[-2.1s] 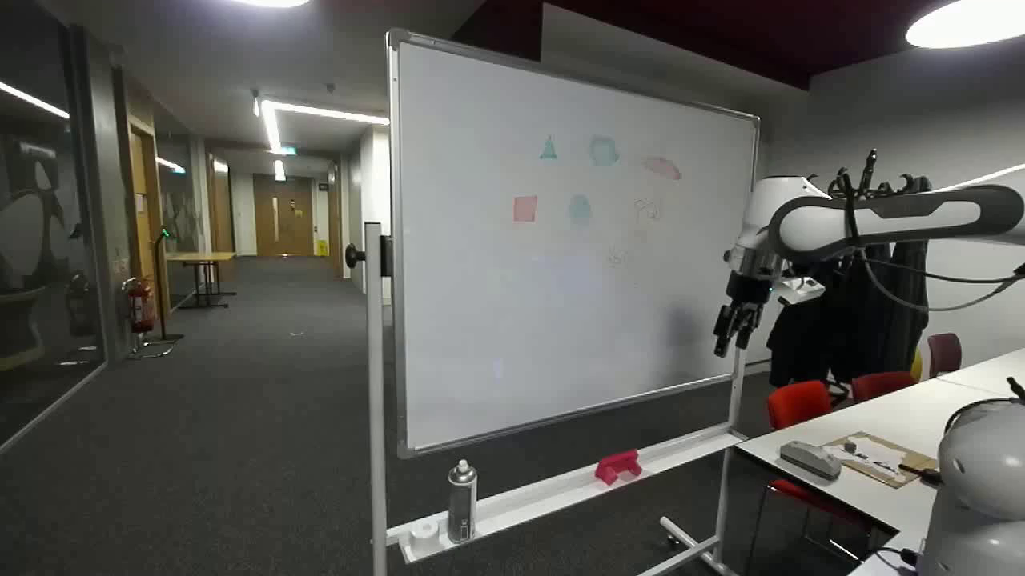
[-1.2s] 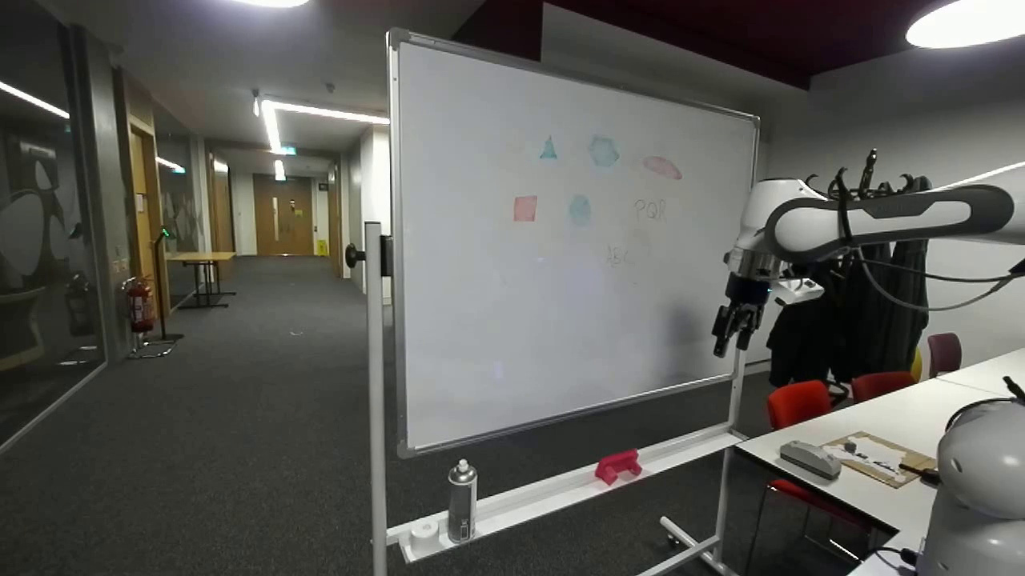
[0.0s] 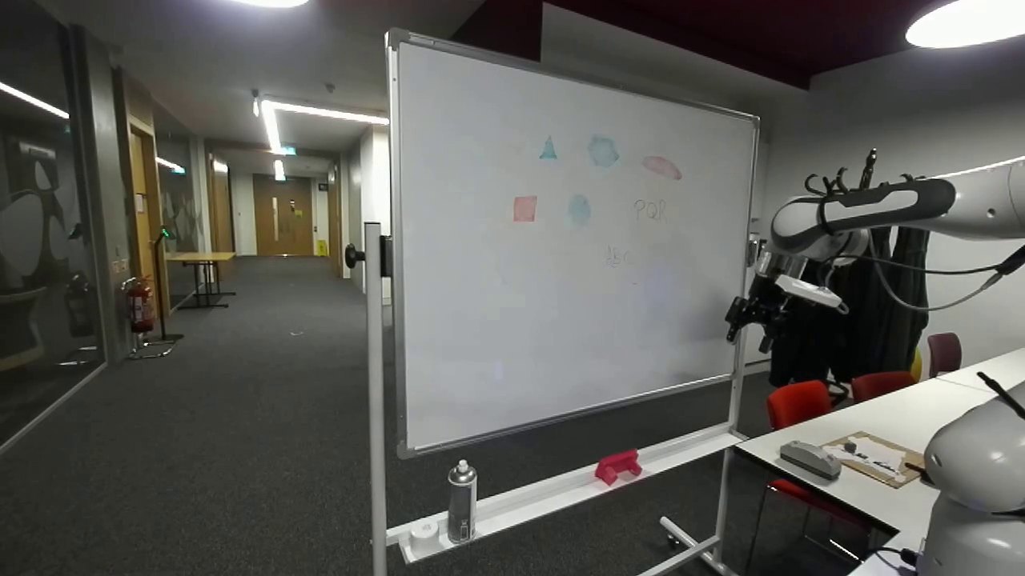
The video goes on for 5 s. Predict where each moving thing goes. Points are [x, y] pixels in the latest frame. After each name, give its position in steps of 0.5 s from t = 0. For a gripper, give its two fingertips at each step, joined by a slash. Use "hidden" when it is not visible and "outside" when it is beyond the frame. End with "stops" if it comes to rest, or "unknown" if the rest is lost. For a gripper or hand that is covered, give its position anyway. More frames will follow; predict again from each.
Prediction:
gripper: [762, 352]/[732, 345] [799, 356]/[767, 355] [810, 361]/[780, 360] [810, 359]/[780, 360] [822, 361]/[793, 366] [825, 370]/[797, 376] [822, 368]/[795, 375] [812, 378]/[788, 387] [819, 397]/[802, 405] [822, 417]/[805, 423] [821, 423]/[803, 429]

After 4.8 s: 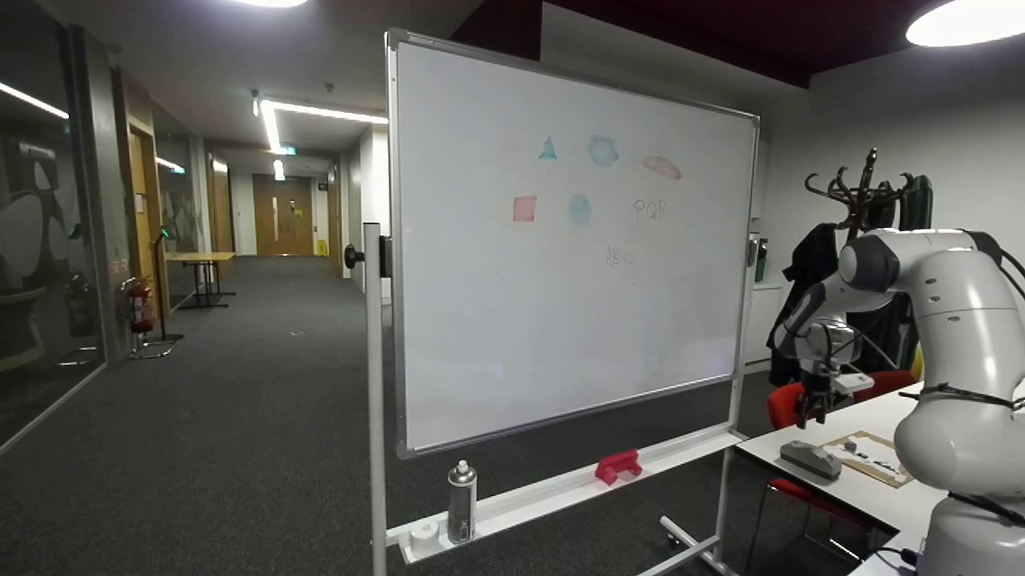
grey whiteboard eraser: [810, 459] [810, 459] [810, 459] [810, 459] [810, 459] [810, 459] [812, 460] [813, 454] [814, 446] [815, 437] [804, 439]
gripper: [821, 423]/[804, 429] [820, 422]/[802, 428] [818, 426]/[802, 433] [814, 438]/[799, 448] [811, 446]/[796, 456] [816, 448]/[800, 456] [815, 452]/[805, 457] [815, 451]/[805, 456] [822, 439]/[812, 445] [820, 426]/[810, 433] [806, 429]/[796, 437]

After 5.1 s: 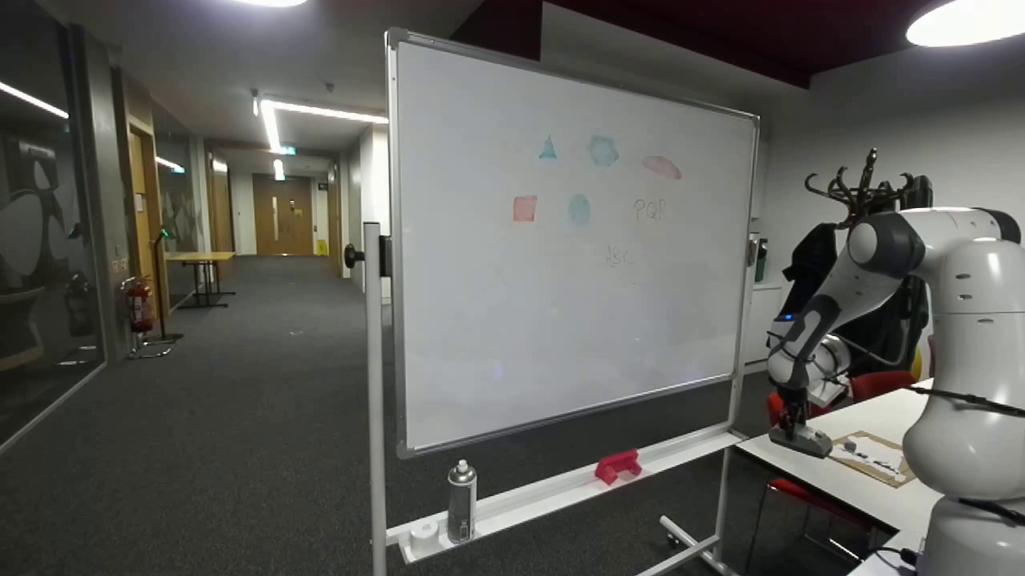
grey whiteboard eraser: [801, 440] [805, 451] [810, 454] [810, 454] [810, 454] [810, 454] [796, 443] [785, 424] [789, 412] [794, 407] [795, 405]
gripper: [802, 430]/[793, 440] [805, 440]/[797, 451] [811, 443]/[803, 453] [811, 443]/[802, 454] [811, 443]/[802, 454] [811, 443]/[802, 454] [794, 436]/[787, 447] [778, 413]/[771, 424] [791, 400]/[784, 412] stops

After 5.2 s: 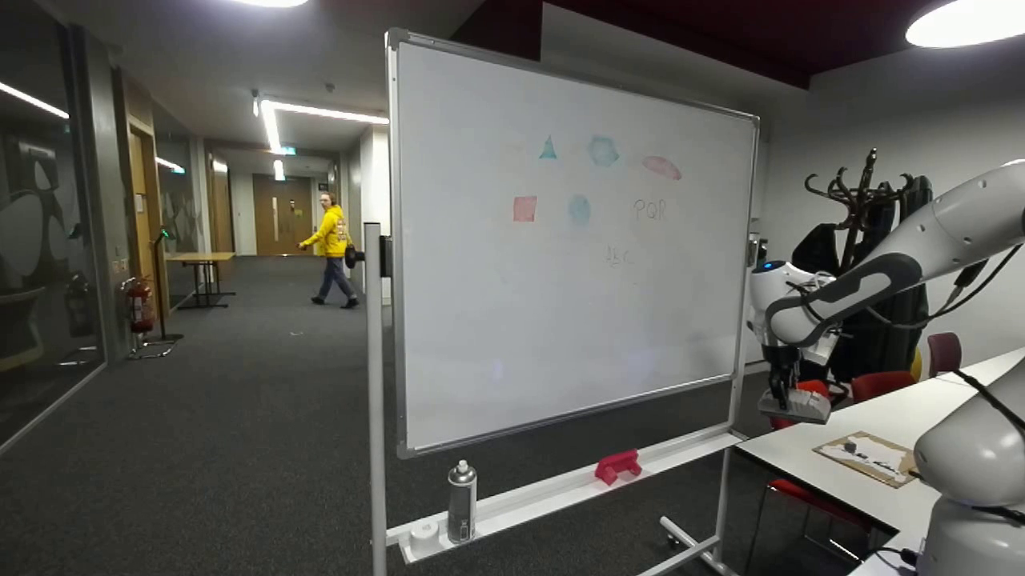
grey whiteboard eraser: [794, 405] [763, 392] [743, 364] [738, 350] [724, 336] [696, 309] [672, 286] [670, 286] [666, 285] [656, 276] [646, 269]
gripper: [792, 396]/[786, 408] [758, 386]/[753, 399] [741, 351]/[733, 361] [740, 340]/[730, 347] [740, 342]/[730, 349] [712, 312]/[700, 316] [677, 278]/[665, 282] [674, 277]/[661, 281] [673, 279]/[661, 282] [663, 272]/[651, 276] [653, 261]/[641, 266]

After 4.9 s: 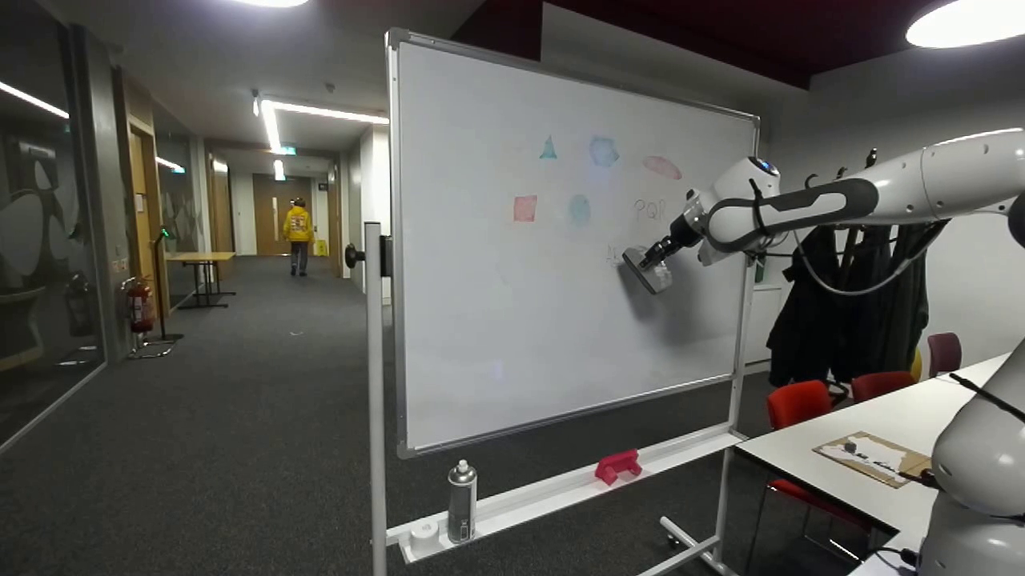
grey whiteboard eraser: [647, 269] [642, 267] [638, 266] [633, 262] [628, 256] stops
gripper: [654, 262]/[642, 267] [652, 262]/[640, 267] [647, 258]/[636, 264] [639, 255]/[628, 262] [636, 249]/[625, 256] stops

